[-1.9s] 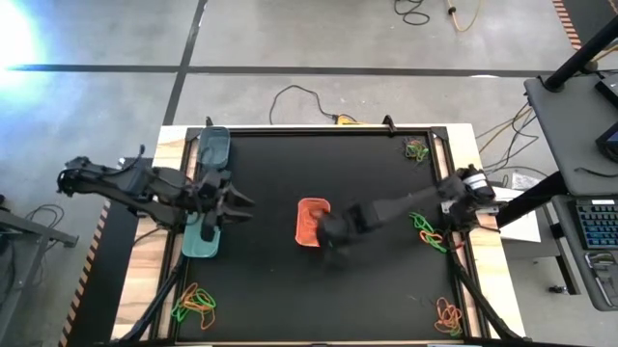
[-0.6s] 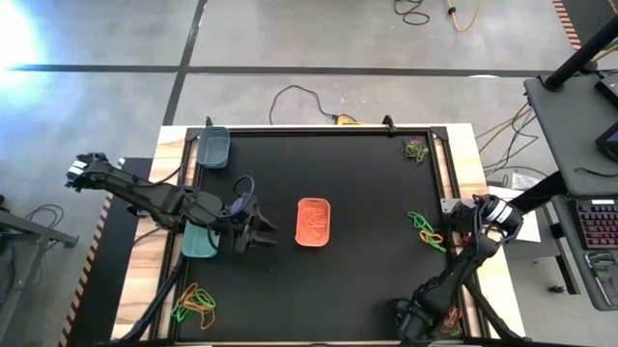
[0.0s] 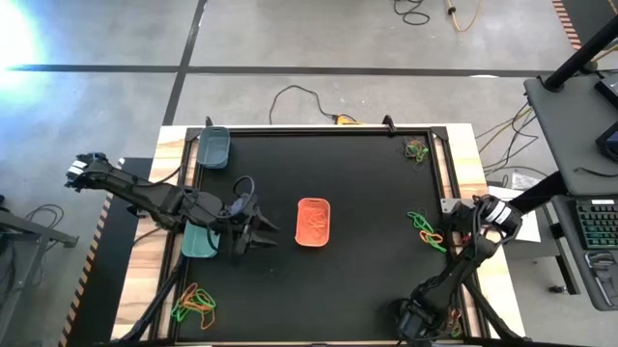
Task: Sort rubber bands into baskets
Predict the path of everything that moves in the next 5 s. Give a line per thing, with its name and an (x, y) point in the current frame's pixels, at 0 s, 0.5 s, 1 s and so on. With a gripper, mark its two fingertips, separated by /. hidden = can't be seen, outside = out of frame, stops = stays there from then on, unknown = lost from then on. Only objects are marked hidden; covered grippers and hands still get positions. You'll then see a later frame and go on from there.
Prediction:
small green rubber band: (453, 331) (452, 330) (412, 319) hidden hidden hidden hidden (363, 264) stops
left gripper: (280, 229)/(278, 244) (280, 229)/(277, 244) (272, 226)/(270, 240) (260, 222)/(259, 235) (253, 218)/(250, 232) (252, 217)/(248, 231) (251, 215)/(247, 230) (249, 213)/(246, 227) (245, 209)/(243, 223) (240, 203)/(238, 218) (236, 200)/(234, 216)
right gripper: (443, 325)/(447, 331) (443, 326)/(445, 329) (406, 310)/(408, 313) (372, 278)/(373, 281) (362, 264)/(365, 269) (362, 265)/(365, 268) (346, 250)/(348, 253) (325, 231)/(326, 234) (315, 223)/(316, 228) (312, 221)/(313, 231) (330, 231)/(334, 242)

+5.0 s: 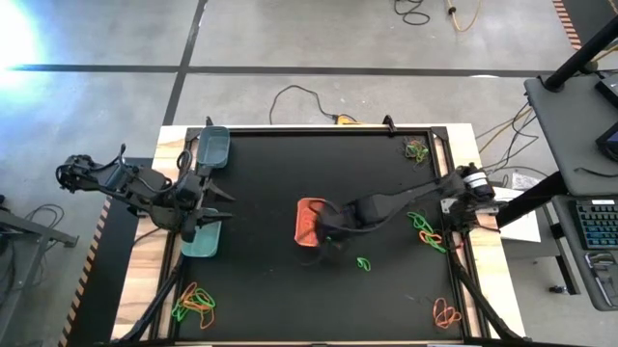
orange rubber band: (443, 309) (443, 309) (443, 309) (443, 309) (443, 309) (424, 299) (340, 258) (309, 235) (312, 229) stops
left gripper: (236, 200)/(234, 216) (239, 197)/(238, 212) (242, 198)/(240, 213) (243, 198)/(241, 213) (243, 197)/(241, 214) (240, 197)/(238, 213) (234, 201)/(228, 218) (231, 203)/(224, 220) (235, 218)/(229, 235) (242, 233)/(238, 250) (258, 218)/(256, 235)
right gripper: (330, 231)/(334, 242) (396, 290)/(402, 299) (430, 298)/(436, 307) (435, 300)/(440, 307) (437, 302)/(439, 305) (418, 292)/(420, 295) (346, 247)/(348, 250) (314, 225)/(316, 231) (319, 222)/(321, 231) (351, 218)/(353, 229) (407, 224)/(409, 235)

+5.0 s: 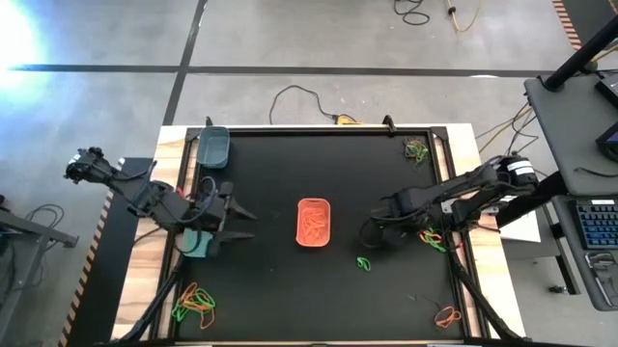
orange rubber band: (431, 237) (431, 237) (432, 237) (400, 233) (374, 233) (352, 236) (352, 236) (352, 235) (335, 236) (314, 237) hidden
long green rubber bands: (425, 230) (425, 230) (425, 230) (412, 227) (408, 226) stops
left gripper: (258, 218)/(256, 235) (275, 204)/(276, 223) (272, 197)/(273, 214) (252, 182)/(253, 199) (242, 177)/(243, 194) (239, 178)/(239, 195) (239, 181)/(239, 197) (239, 184)/(239, 200) (236, 217)/(232, 233) (232, 258)/(222, 274) (240, 260)/(233, 278)
right gripper: (407, 224)/(409, 235) (422, 230)/(425, 240) (424, 233)/(426, 236) (396, 230)/(398, 233) (374, 230)/(376, 233) (354, 233)/(356, 236) (353, 233)/(355, 236) (353, 233)/(355, 236) (336, 232)/(338, 235) (316, 230)/(318, 234) (314, 224)/(317, 236)

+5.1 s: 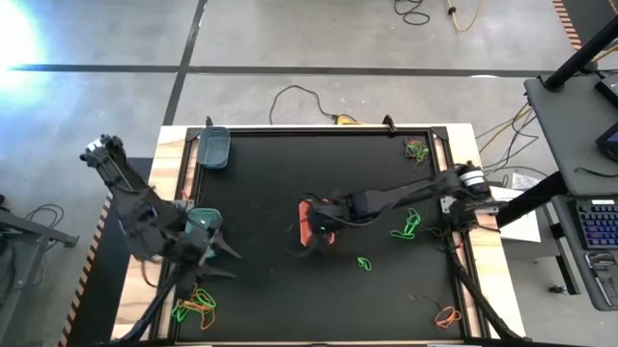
orange rubber band: (203, 315) hidden hidden hidden hidden (267, 297) hidden (317, 249) stops
left gripper: (242, 258)/(237, 277) (207, 310)/(192, 320) (206, 314)/(193, 322) (209, 315)/(200, 321) (215, 315)/(213, 317) (255, 305)/(253, 307) (299, 260)/(297, 263) (317, 241)/(312, 244) (303, 244)/(301, 256) (284, 253)/(295, 270) (289, 254)/(301, 270)
right gripper: (315, 223)/(318, 237) (345, 241)/(334, 267) (355, 256)/(344, 274) (342, 264)/(345, 285) (349, 260)/(349, 280) (362, 245)/(358, 260) (367, 241)/(364, 256) (367, 230)/(365, 247) (364, 223)/(364, 242) (366, 235)/(365, 253) (368, 243)/(365, 260)

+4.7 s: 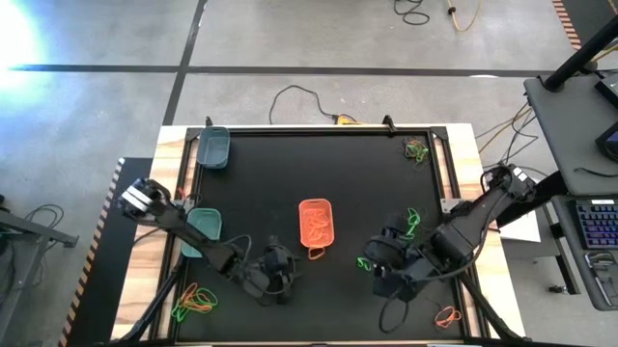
orange rubber band: (316, 250) (316, 250) (315, 252) (308, 259) (301, 259) (306, 248) (312, 237) (314, 232) stops
left gripper: (279, 256)/(295, 274) (296, 252)/(305, 267) (307, 252)/(311, 262) (302, 258)/(303, 260) (295, 254)/(295, 259) (302, 241)/(301, 251) (309, 229)/(307, 242) (300, 230)/(296, 245) (279, 240)/(276, 254) (282, 222)/(280, 234) (294, 192)/(293, 202)
right gripper: (368, 244)/(365, 260) (367, 242)/(365, 259) (367, 241)/(365, 258) (368, 245)/(366, 262) (365, 249)/(363, 265) (361, 245)/(356, 261) (356, 242)/(350, 257) (357, 225)/(353, 240) (362, 201)/(363, 213) (381, 168)/(388, 173) (403, 142)/(413, 141)

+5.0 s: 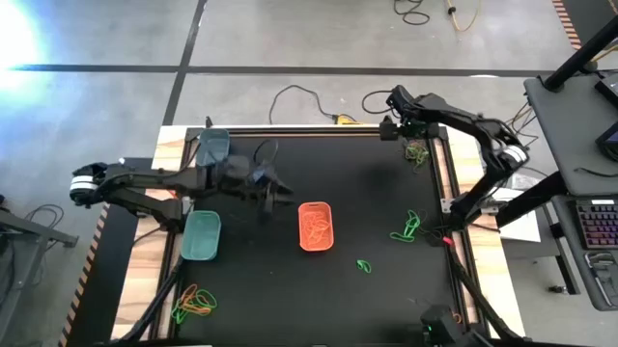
tangle of multicoloured rubber bands: (416, 153) (416, 153) (416, 153) (416, 153) (416, 153) (416, 153) (416, 153) (412, 150) (407, 149) (403, 150) (400, 151)
left gripper: (294, 192)/(293, 202) (297, 171)/(297, 181) (290, 160)/(290, 170) (286, 157)/(286, 167) (287, 156)/(288, 166) (288, 156)/(289, 166) (288, 156)/(289, 166) (282, 154)/(283, 163) (280, 159)/(280, 168) (281, 170)/(280, 179) (282, 186)/(280, 197)
right gripper: (403, 142)/(413, 141) (400, 141)/(411, 139) (401, 140)/(412, 137) (403, 141)/(414, 138) (405, 144)/(414, 142) (407, 147)/(413, 145) (409, 147)/(412, 146) (405, 144)/(408, 143) (393, 157)/(396, 157) (377, 181)/(380, 182) (363, 200)/(366, 200)

